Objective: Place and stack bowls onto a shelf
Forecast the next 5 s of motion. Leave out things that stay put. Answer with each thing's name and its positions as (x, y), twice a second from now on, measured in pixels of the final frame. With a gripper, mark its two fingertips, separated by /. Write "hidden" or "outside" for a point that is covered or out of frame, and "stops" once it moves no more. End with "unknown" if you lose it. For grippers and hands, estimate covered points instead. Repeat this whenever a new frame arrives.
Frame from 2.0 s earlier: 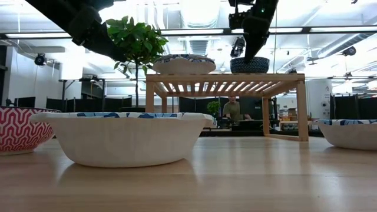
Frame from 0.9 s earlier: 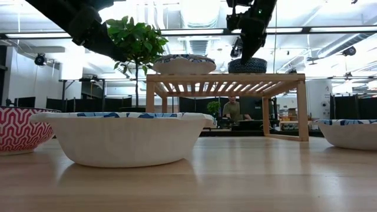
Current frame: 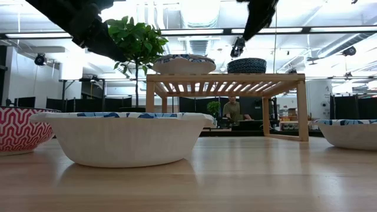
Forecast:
black and white swirl bowl: hidden hidden hidden hidden hidden hidden hidden (139, 63) (144, 65) (146, 65) (149, 68)
robot's left gripper: (123, 60)/(125, 60) (121, 64)/(124, 59) (113, 84)/(120, 78) (103, 108)/(112, 104) (98, 115)/(105, 115) (97, 126)/(101, 127) (106, 115)/(106, 115) (127, 76)/(127, 76) (131, 82)/(131, 82) (132, 81)/(132, 81) (134, 80)/(135, 80)
robot's right gripper: (244, 37)/(245, 39) outside (272, 10)/(267, 14) (272, 10)/(267, 14) (272, 11)/(268, 14) (272, 12)/(268, 15) (271, 10)/(267, 13) (247, 6)/(244, 9) (210, 7)/(206, 8) (181, 24)/(174, 26) (175, 59)/(168, 57)

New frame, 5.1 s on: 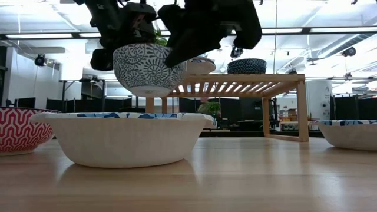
black and white swirl bowl: (150, 69) (156, 67) (162, 71) (186, 41) (225, 31) (244, 46) (245, 55) (243, 62) stops
robot's left gripper: (137, 79)/(137, 79) (142, 77)/(145, 72) (142, 74)/(148, 63) (142, 45)/(146, 36) (136, 23)/(141, 18) (139, 34)/(144, 30) (137, 37)/(142, 34) (136, 38)/(141, 35) (132, 43)/(137, 38) (106, 61)/(111, 55) (89, 67)/(94, 59)
robot's right gripper: (173, 60)/(170, 59) (174, 59)/(174, 59) (180, 64)/(179, 64) (199, 37)/(199, 37) (226, 18)/(226, 18) (242, 47)/(242, 47) (239, 53)/(239, 53) (238, 57)/(238, 57) (243, 44)/(243, 45) (253, 17)/(254, 18) (258, 3)/(257, 6)

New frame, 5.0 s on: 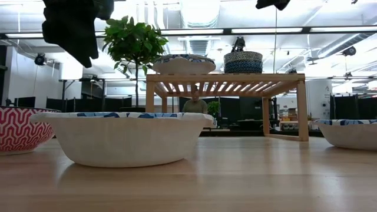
white paper bowl with blue rim: (124, 138) (124, 138) (124, 138) (124, 138) (124, 138) (124, 138) (124, 138) (132, 127) (122, 139) (127, 112) (145, 66)
robot's left gripper: (89, 67)/(94, 59) (81, 83)/(85, 78) (84, 93)/(89, 90) (103, 85)/(108, 86) (106, 83)/(112, 84) (105, 80)/(109, 82) (102, 79)/(105, 81) (93, 73)/(95, 75) (94, 72)/(96, 74) stops
robot's right gripper: (258, 3)/(257, 6) (257, 15)/(256, 18) (252, 19)/(250, 22) (249, 9)/(248, 14) (237, 21)/(237, 26) (218, 32)/(219, 38) (201, 95)/(208, 99) (191, 120)/(199, 122) (184, 118)/(192, 121) (173, 120)/(175, 121) (187, 75)/(187, 75)

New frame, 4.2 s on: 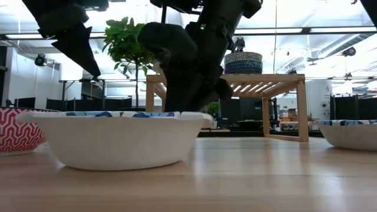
white paper bowl with blue rim: (116, 140) (134, 93) (152, 47) (170, 1) (186, 40) (184, 61) stops
robot's left gripper: (94, 72)/(96, 74) (96, 70)/(98, 73) (95, 70)/(97, 73) (95, 70)/(98, 73) (95, 70)/(97, 73) (95, 70)/(97, 73) (95, 71)/(97, 73) (98, 71)/(103, 70) (102, 70)/(108, 66) (102, 70)/(110, 65) (98, 77)/(107, 71)
robot's right gripper: (175, 117)/(181, 119) (175, 113)/(176, 113) (193, 38)/(193, 38) outside (209, 30)/(209, 30) (202, 47)/(205, 48) (200, 22)/(203, 26) outside outside/(230, 3) outside/(249, 4) (254, 5)/(252, 9)

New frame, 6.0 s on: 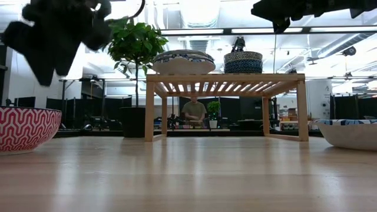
red patterned bowl: (19, 130) (19, 130) (19, 130) (19, 130) (51, 99) (157, 25) (204, 7) (219, 2) (229, 7) (237, 26) (234, 40)
robot's left gripper: (44, 87)/(58, 79) (51, 66)/(68, 54) (22, 119)/(37, 121) (23, 135)/(28, 137) (58, 100)/(59, 100) (163, 20)/(163, 20) outside outside outside (244, 31)/(244, 31) (239, 42)/(239, 42)
robot's right gripper: (254, 5)/(252, 8) (254, 6)/(252, 9) (254, 6)/(252, 9) (254, 7)/(252, 10) outside outside outside outside outside outside outside

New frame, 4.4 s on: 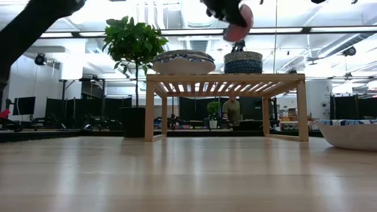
red patterned bowl: (238, 24) (235, 37) (233, 42) (234, 44) (235, 45) (237, 47) (240, 51) stops
robot's left gripper: (245, 23)/(245, 23) (238, 42)/(239, 42) (239, 42)/(239, 42) (239, 41)/(240, 41) (240, 41)/(240, 41) (239, 40)/(241, 40) (239, 39)/(242, 40) (234, 36)/(239, 38) (203, 23)/(206, 23) outside (150, 2)/outside
robot's right gripper: outside outside outside outside outside outside outside outside (270, 12)/(269, 14) (251, 18)/(251, 18) (239, 13)/(239, 14)

